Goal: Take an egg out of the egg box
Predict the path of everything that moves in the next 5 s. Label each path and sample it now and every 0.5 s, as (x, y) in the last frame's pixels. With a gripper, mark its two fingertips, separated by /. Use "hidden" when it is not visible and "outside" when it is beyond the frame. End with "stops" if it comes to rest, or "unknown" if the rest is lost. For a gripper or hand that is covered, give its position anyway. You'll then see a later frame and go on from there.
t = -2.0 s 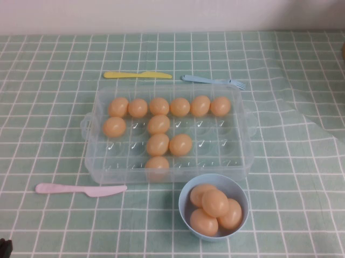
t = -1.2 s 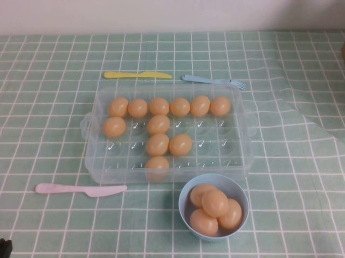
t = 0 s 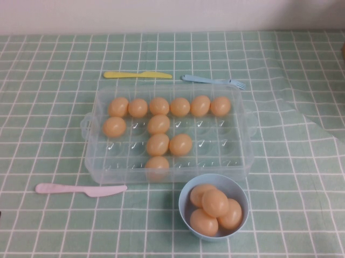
brown egg: (114, 127) (114, 127) (114, 127) (114, 127) (114, 127) (114, 127) hidden (114, 126) (116, 124) (118, 122) (118, 118)
robot's left gripper: outside (40, 178)/(40, 178) (86, 129)/(86, 129) (111, 129)/(111, 129) (114, 107)/(117, 128) (118, 108)/(122, 129) (115, 110)/(123, 129) (112, 111)/(119, 130) (110, 111)/(118, 130) (111, 111)/(118, 130) (110, 116)/(116, 131)

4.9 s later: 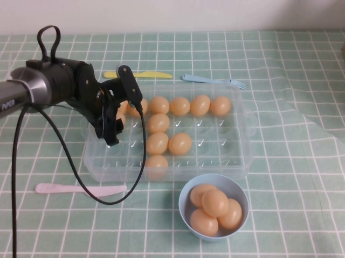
brown egg: (116, 123) (126, 98) (182, 123) (195, 152) (194, 178) (178, 177) (174, 174) (190, 188) (189, 195) (193, 199) (194, 202)
brown egg: (215, 203) (215, 203) (215, 203) (215, 203) (215, 203) (215, 203) (215, 203) (215, 203) (220, 204) (224, 210) (230, 217)
robot's left gripper: (111, 116)/(116, 131) (120, 94)/(129, 108) (178, 114)/(181, 134) (215, 155)/(211, 175) (189, 174)/(198, 191) (175, 176)/(192, 186) (166, 172)/(184, 182) (182, 185)/(201, 194) (182, 193)/(200, 202) (185, 195)/(205, 204) (184, 198)/(208, 208)

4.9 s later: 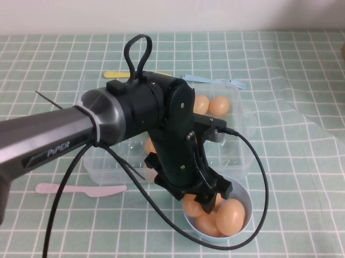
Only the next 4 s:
robot's left gripper: (185, 198)/(208, 208) (185, 170)/(210, 181) (148, 155)/(151, 157) (104, 156)/(105, 156) (111, 165)/(111, 165) (6, 174)/(6, 174) outside (5, 251)/(5, 251) (5, 251)/(5, 251)

